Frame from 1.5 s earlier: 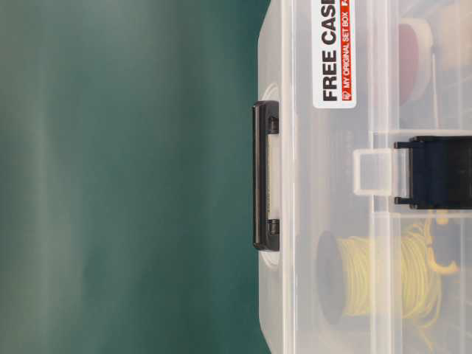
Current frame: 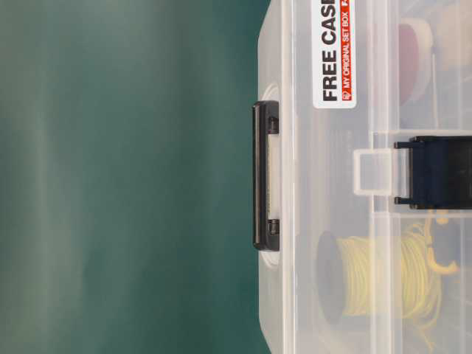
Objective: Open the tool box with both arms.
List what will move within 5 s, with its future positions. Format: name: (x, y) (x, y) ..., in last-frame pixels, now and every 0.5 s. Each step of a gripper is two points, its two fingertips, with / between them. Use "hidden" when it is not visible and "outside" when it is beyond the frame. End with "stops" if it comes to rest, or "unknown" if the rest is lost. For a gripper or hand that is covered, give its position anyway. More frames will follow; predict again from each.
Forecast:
translucent plastic toolbox lid: (317, 176) (317, 176) (317, 177) (300, 177) (275, 177) (261, 177) (240, 177) (229, 178) (228, 179) (232, 179) (236, 180)
left gripper: outside outside outside outside outside outside outside outside (207, 341)/(201, 343) (213, 331)/(207, 331) (218, 326)/(212, 326)
right gripper: outside outside outside outside outside outside outside outside (197, 32)/(203, 29) (205, 38)/(212, 35) (209, 41)/(217, 37)

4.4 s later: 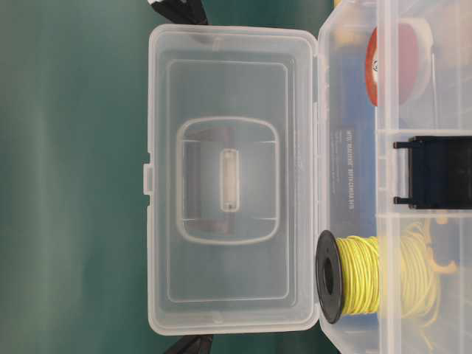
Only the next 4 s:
translucent plastic toolbox lid: (232, 179) (235, 180) (245, 181) (254, 181) (260, 181) stops
left gripper: (212, 332)/(206, 332) (217, 327)/(211, 327) (230, 329)/(223, 325) outside outside outside outside outside outside
right gripper: (204, 38)/(211, 35) (208, 40)/(216, 37) (215, 43)/(222, 39) (211, 19)/(217, 16) (212, 11)/(221, 6) (218, 24)/(233, 15) outside outside outside

